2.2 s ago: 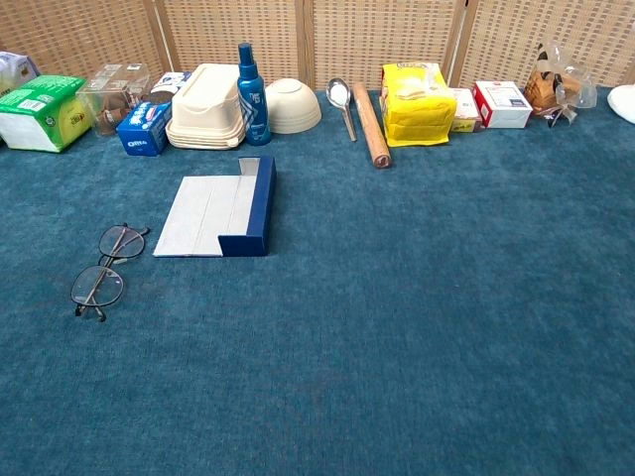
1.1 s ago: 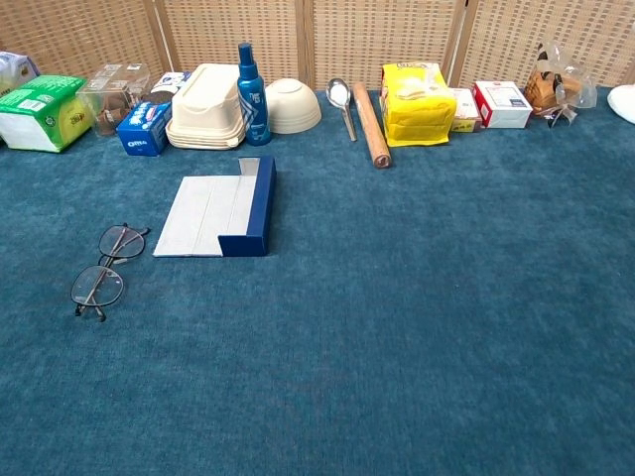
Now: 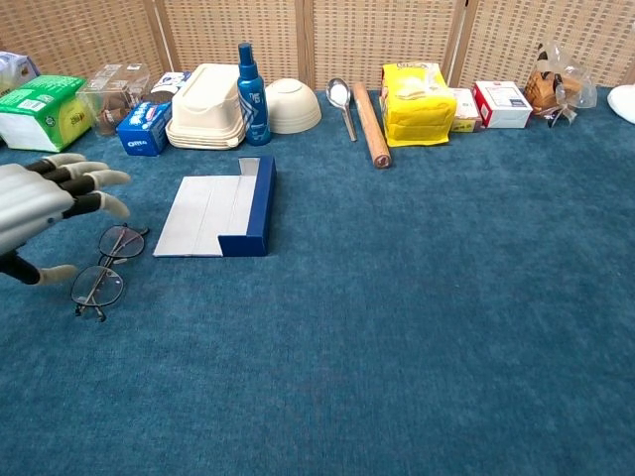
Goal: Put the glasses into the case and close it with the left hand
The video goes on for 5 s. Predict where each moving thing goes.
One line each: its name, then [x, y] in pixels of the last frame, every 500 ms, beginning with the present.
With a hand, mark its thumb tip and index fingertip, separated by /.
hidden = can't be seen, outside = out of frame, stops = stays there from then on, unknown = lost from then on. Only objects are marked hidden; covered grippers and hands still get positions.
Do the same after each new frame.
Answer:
thin-framed eyeglasses: [109, 269] [136, 268] [146, 270] [147, 270] [152, 265] [150, 265] [150, 236] [167, 203] [206, 202] [219, 208] [222, 209]
left robot hand: [75, 270]/[128, 215] [122, 272]/[172, 214] [133, 274]/[170, 228] [136, 278]/[158, 251] [141, 265]/[161, 255] [141, 265]/[150, 263] [147, 230]/[153, 229] [166, 193]/[171, 192] [208, 194]/[213, 192] [211, 200]/[243, 161] [193, 198]/[241, 128]

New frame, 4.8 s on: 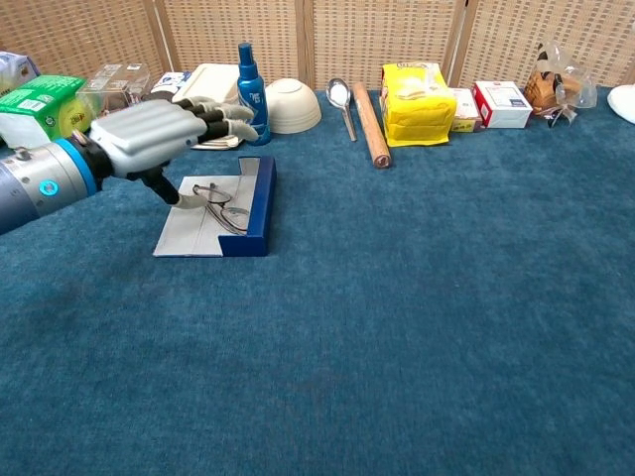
thin-framed eyeglasses: [222, 209] [225, 208] [233, 206] [244, 203] [249, 201] [247, 204] [245, 206] [245, 206] [242, 206] [221, 218] [194, 248]
blue glasses case: [220, 212] [220, 212] [220, 212] [220, 212] [222, 212] [222, 212] [222, 212] [222, 212] [218, 213] [197, 228] [176, 264]
left robot hand: [206, 200]/[257, 138] [194, 196]/[243, 124] [216, 192]/[269, 125] [246, 187]/[299, 123] [255, 185]/[311, 120] [244, 191]/[303, 126] [232, 200]/[288, 143] [254, 210]/[298, 172] [268, 215]/[305, 184] [237, 221]/[274, 191] [168, 236]/[213, 206]

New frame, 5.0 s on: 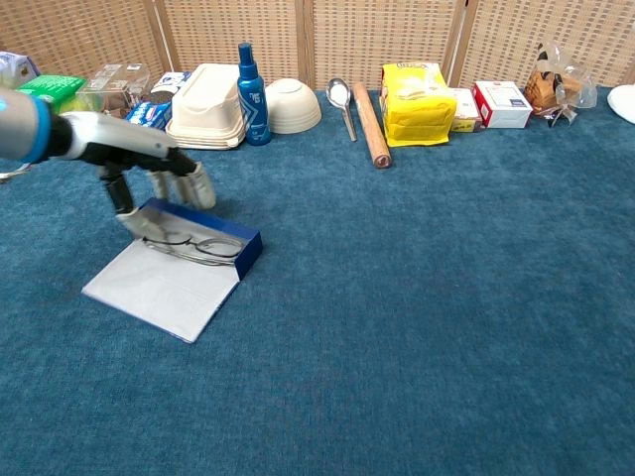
thin-framed eyeglasses: [192, 250] [182, 262] [186, 268] [187, 295] [185, 300] [179, 304] [148, 327] [114, 351] [100, 369] [84, 387] [78, 393]
blue glasses case: [175, 267] [169, 286] [172, 295] [173, 325] [172, 330] [165, 335] [132, 362] [101, 388] [88, 406] [75, 423] [70, 429]
left robot hand: [164, 237]/[209, 207] [136, 251]/[193, 203] [179, 264]/[236, 209] [171, 295]/[239, 236] [185, 301]/[255, 236] [221, 314]/[293, 245] [173, 341]/[258, 265] [121, 362]/[215, 280] [108, 384]/[208, 295] [87, 404]/[192, 308] [80, 408]/[188, 310]

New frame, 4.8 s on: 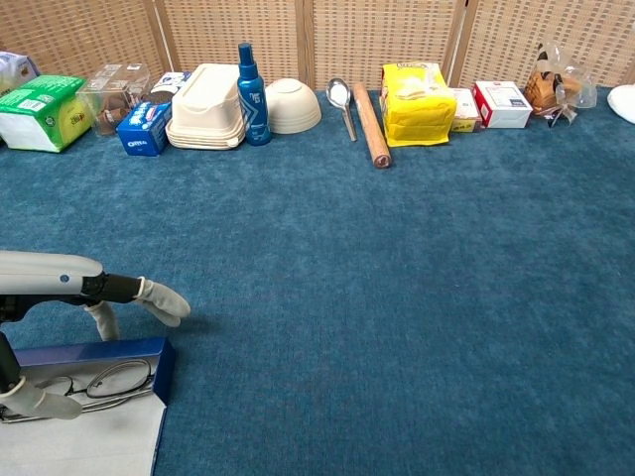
thin-framed eyeglasses: [78, 393] [77, 394] [76, 395] [76, 395] [76, 395] [76, 395] [76, 395] [76, 395] [76, 395] [80, 391] [95, 376]
blue glasses case: [70, 428] [69, 430] [68, 430] [68, 430] [68, 430] [68, 430] [68, 430] [68, 430] [68, 430] [71, 426] [85, 409]
left robot hand: [81, 411]/[189, 312] [79, 405]/[185, 307] [57, 337]/[147, 231] [10, 354]/[32, 246] outside outside outside outside outside [0, 474]/[42, 437] [0, 474]/[48, 416]

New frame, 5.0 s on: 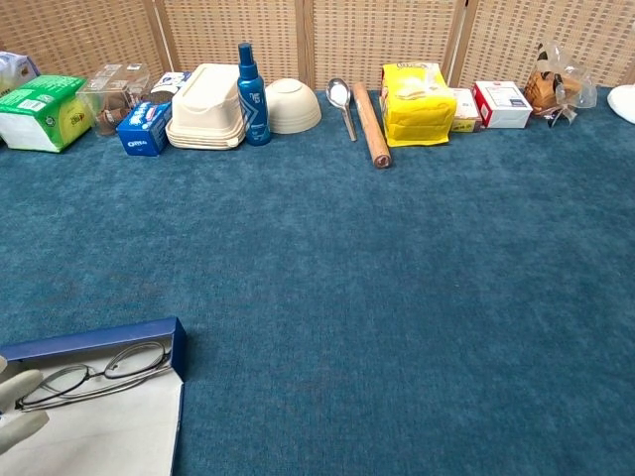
thin-framed eyeglasses: [95, 376] [110, 363] [119, 355] [119, 355] [116, 354] [111, 353] [109, 355] [109, 355] [107, 349] [97, 342] [103, 323]
blue glasses case: [85, 409] [102, 380] [112, 362] [112, 359] [108, 358] [103, 358] [102, 360] [102, 360] [101, 355] [95, 337] [98, 319]
left robot hand: [0, 474]/[48, 416] [7, 461]/[67, 383] [24, 443]/[82, 367] [41, 426]/[67, 386] [30, 416]/[30, 401] [12, 407]/[14, 392] [16, 416]/[33, 383] [28, 403]/[28, 389] [22, 397]/[20, 389] [4, 361]/[4, 347] [29, 322]/[25, 309]

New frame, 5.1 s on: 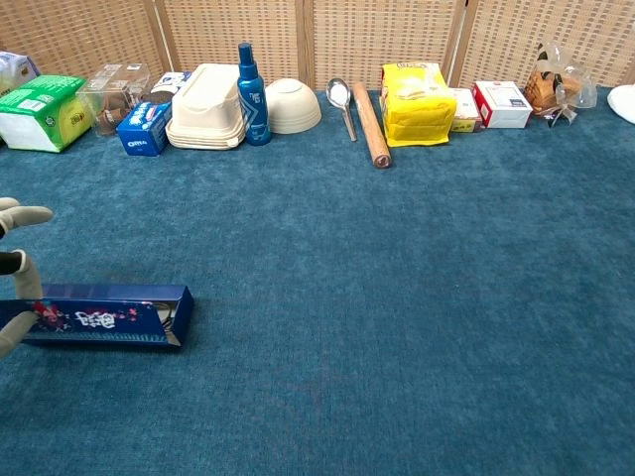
blue glasses case: [99, 315] [102, 307] [108, 300] [110, 300] [110, 300] [106, 302] [105, 302] [105, 302] [105, 302] [107, 300] [121, 274]
left robot hand: [36, 314]/[32, 302] [49, 298]/[47, 285] [63, 284]/[63, 269] [60, 283]/[73, 209] [61, 266]/[78, 179] [59, 263]/[87, 190] [66, 234]/[89, 146] [61, 274]/[105, 182] [58, 335]/[117, 252] [92, 327]/[130, 268] [120, 293]/[144, 245]

